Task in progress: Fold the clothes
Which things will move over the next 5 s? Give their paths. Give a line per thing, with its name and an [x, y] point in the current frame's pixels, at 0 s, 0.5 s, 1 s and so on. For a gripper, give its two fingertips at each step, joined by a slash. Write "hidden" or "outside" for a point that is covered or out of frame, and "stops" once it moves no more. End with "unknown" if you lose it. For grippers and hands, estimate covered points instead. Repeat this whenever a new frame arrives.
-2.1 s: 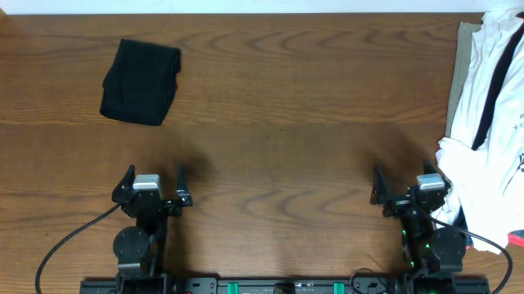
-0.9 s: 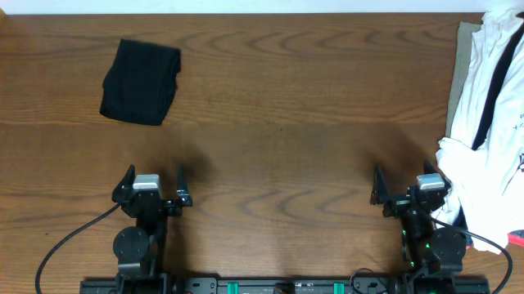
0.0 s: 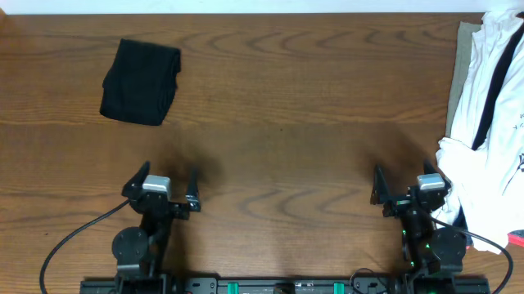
white T-shirt with robot print: [494, 151] [494, 151] [494, 151] [494, 151] [494, 151] [494, 151] [494, 151] [494, 151] [494, 151] [491, 146] [468, 132]
robot's left gripper: [152, 162]/[195, 168] [146, 147]/[193, 156] [162, 148]/[202, 152] [169, 155]/[207, 156] stops
robot's right gripper: [377, 165]/[422, 160] [405, 159]/[456, 162] [409, 122]/[458, 126] [438, 139]/[464, 143] [449, 153]/[478, 160] [444, 155]/[472, 162] [449, 153]/[475, 160] [447, 157]/[470, 164] [456, 162]/[456, 162] [468, 135]/[468, 135] [411, 101]/[411, 101]

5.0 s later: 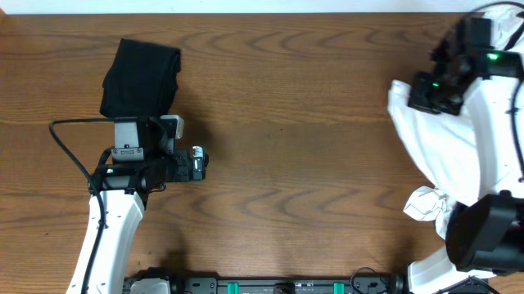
white T-shirt with robot print: [468, 132] [413, 102] [360, 110] stops
robot's left gripper: [172, 158]/[208, 159] [172, 158]/[208, 159] [172, 158]/[208, 159] [172, 158]/[208, 159] [174, 148]/[210, 147] [211, 123]/[241, 124] [254, 138]/[273, 138] [291, 135]/[292, 135] [297, 135]/[298, 135] [300, 136]/[300, 136] [294, 148]/[295, 148]
robot's right gripper: [411, 101]/[411, 101] [319, 54]/[319, 54] [239, 36]/[262, 36] [316, 42]/[355, 44] [432, 91]/[476, 110] [440, 95]/[484, 116] stops

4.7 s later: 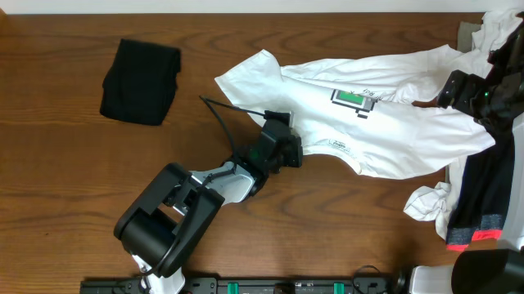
white T-shirt with robot print: [360, 110] [358, 112] [346, 115] [313, 118] [297, 118] [297, 118] [297, 118] [297, 118] [288, 125] [278, 131] [273, 136]
robot's left gripper: [300, 140]/[300, 140] [292, 149]/[293, 149] [258, 143]/[259, 143] [206, 135]/[207, 135] [188, 117]/[198, 115] [237, 161]/[238, 161] [257, 170]/[258, 170] [258, 171]/[259, 171] [251, 182]/[252, 182] [202, 188]/[203, 188] [174, 160]/[183, 158]

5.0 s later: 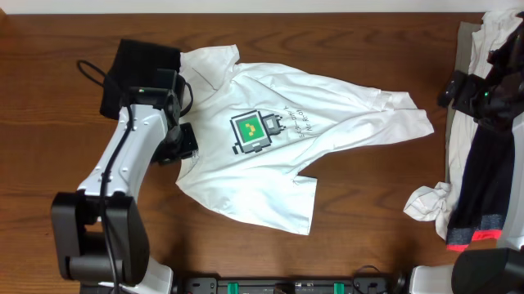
robot's left gripper: [174, 160]/[183, 158] [208, 186]/[209, 186] [225, 208]/[226, 208] [218, 221]/[220, 221] [197, 231]/[199, 230] [203, 189]/[203, 189] [199, 146]/[210, 143] [186, 150]/[225, 138] stops
robot's right gripper: [440, 95]/[484, 116] [440, 95]/[484, 116] [440, 95]/[484, 116] [440, 95]/[484, 116] [440, 95]/[484, 116] [440, 95]/[484, 116] [441, 89]/[485, 110] [415, 56]/[443, 62] [379, 75]/[400, 81] [379, 75]/[393, 81] [370, 84]/[382, 92]

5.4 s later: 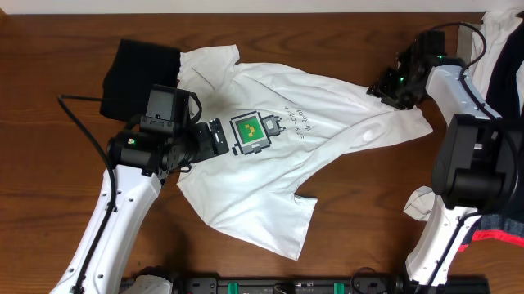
white T-shirt with robot print: [270, 143] [270, 143] [270, 143] [271, 142] [275, 140] [291, 130] [302, 123] [306, 120] stops
robot's left gripper: [186, 150]/[225, 138] [186, 150]/[225, 138] [186, 150]/[225, 138] [186, 150]/[225, 138] [186, 150]/[225, 138] [186, 150]/[225, 138] [186, 150]/[225, 138] [186, 150]/[225, 138] [186, 150]/[225, 138] [186, 150]/[225, 138] [187, 161]/[226, 149]
robot's right gripper: [368, 92]/[381, 99] [368, 87]/[377, 93] [364, 85]/[372, 90] [368, 92]/[369, 93] [381, 74]/[381, 74] [399, 34]/[399, 34] [413, 27]/[413, 27] [405, 24]/[441, 30] [432, 59]/[468, 67] [433, 112]/[433, 112] [424, 127]/[424, 127]

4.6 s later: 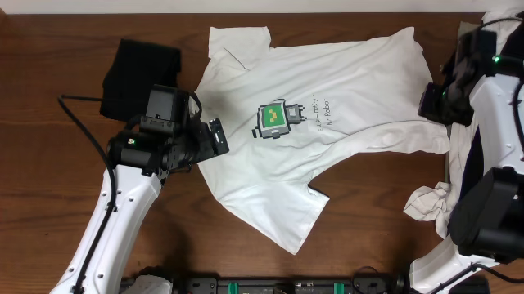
robot's left gripper: [186, 150]/[225, 138] [188, 169]/[227, 157] [214, 167]/[218, 165] [246, 196]/[247, 196] [234, 192]/[235, 192] [214, 171]/[215, 170] [210, 168]/[211, 167] [207, 170]/[207, 170] [194, 157]/[195, 157] [185, 141]/[187, 140] [182, 144]/[183, 144]
robot's right gripper: [429, 118]/[429, 118] [424, 126]/[424, 126] [416, 121]/[432, 127] [405, 116]/[443, 130] stops

